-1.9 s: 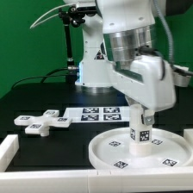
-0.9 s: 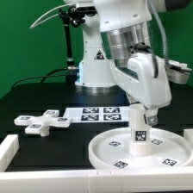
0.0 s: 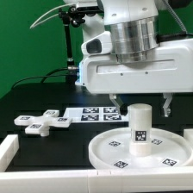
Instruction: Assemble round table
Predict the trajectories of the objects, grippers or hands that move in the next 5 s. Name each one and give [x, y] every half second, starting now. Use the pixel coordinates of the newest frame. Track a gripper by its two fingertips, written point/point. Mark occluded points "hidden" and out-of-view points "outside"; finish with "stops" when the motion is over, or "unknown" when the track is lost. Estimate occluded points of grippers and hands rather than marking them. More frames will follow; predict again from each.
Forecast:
gripper: [127, 115]/[162, 115] [125, 118]/[161, 114] [135, 121]/[166, 113] [136, 123]/[159, 113] [142, 125]/[151, 113] [143, 127]/[143, 115] [140, 126]/[141, 118] [139, 126]/[142, 118] [136, 125]/[146, 118] [133, 124]/[150, 119] [131, 123]/[151, 120]

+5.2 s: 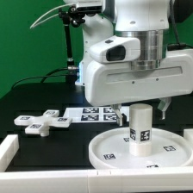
gripper: [126, 124]/[156, 119] [104, 109]/[135, 103] [102, 109]/[132, 104] [66, 103]/[95, 97] [50, 104]/[80, 98] [31, 110]/[60, 103] [25, 116]/[53, 110] [25, 122]/[53, 114] [29, 123]/[56, 115] [30, 123]/[56, 115] [30, 126]/[56, 117]

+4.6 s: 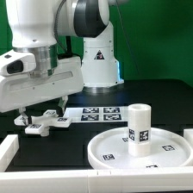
white cross-shaped table base: [43, 122] [43, 122] [43, 122] [41, 123] [41, 124] [42, 122] [45, 117] [48, 112] [55, 109] [59, 115] [61, 119]
gripper: [30, 123]/[56, 115] [30, 126]/[56, 118] [31, 126]/[57, 118] [27, 126]/[54, 118] [26, 128]/[54, 120] [21, 131]/[48, 123] [26, 125]/[41, 120] [38, 109]/[44, 108] [48, 98]/[54, 97] [39, 101]/[64, 96] [42, 108]/[72, 102]

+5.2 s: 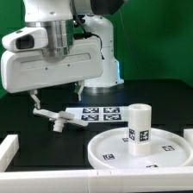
gripper: [42, 108]/[72, 102] [43, 103]/[68, 98] [47, 105]/[68, 100] [46, 107]/[66, 102] [57, 114]/[73, 109] [59, 118]/[75, 112] [53, 120]/[70, 113] [48, 119]/[63, 114] [52, 118]/[60, 115] stops

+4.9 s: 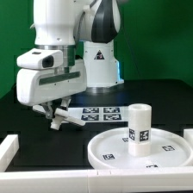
white cross-shaped table base: [59, 116] [63, 118] [69, 119] stops
gripper: [51, 118]/[60, 115] [56, 117]/[64, 114] [82, 103]/[90, 100] [73, 104]/[89, 98] [66, 105]/[87, 98] [49, 105]/[75, 101] [56, 103]/[86, 103] [60, 104]/[90, 103] [66, 105]/[95, 106] [58, 111]/[87, 112] [55, 113]/[84, 114]

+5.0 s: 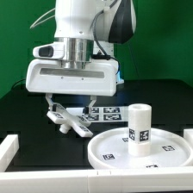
white cylindrical table leg: [140, 126] [140, 126] [140, 126] [140, 126] [140, 126] [140, 125] [141, 125] [141, 125] [129, 124] stops
white round tabletop: [141, 151] [141, 151] [141, 151] [141, 151] [141, 151] [141, 151] [141, 151] [141, 151] [130, 150] stops
white cross-shaped table base: [70, 119] [70, 120] [72, 120] [77, 116] [79, 113] [90, 106] [93, 105] [106, 102] [84, 117] [67, 133] [63, 137]
gripper: [55, 113]/[84, 114] [55, 117]/[83, 118] [61, 120]/[76, 121] [70, 111]/[78, 112] [76, 106]/[81, 107] [91, 96]/[97, 96] [91, 97]/[96, 97] [104, 93]/[110, 93] [82, 108]/[87, 108] [71, 109]/[98, 109] [57, 113]/[88, 112]

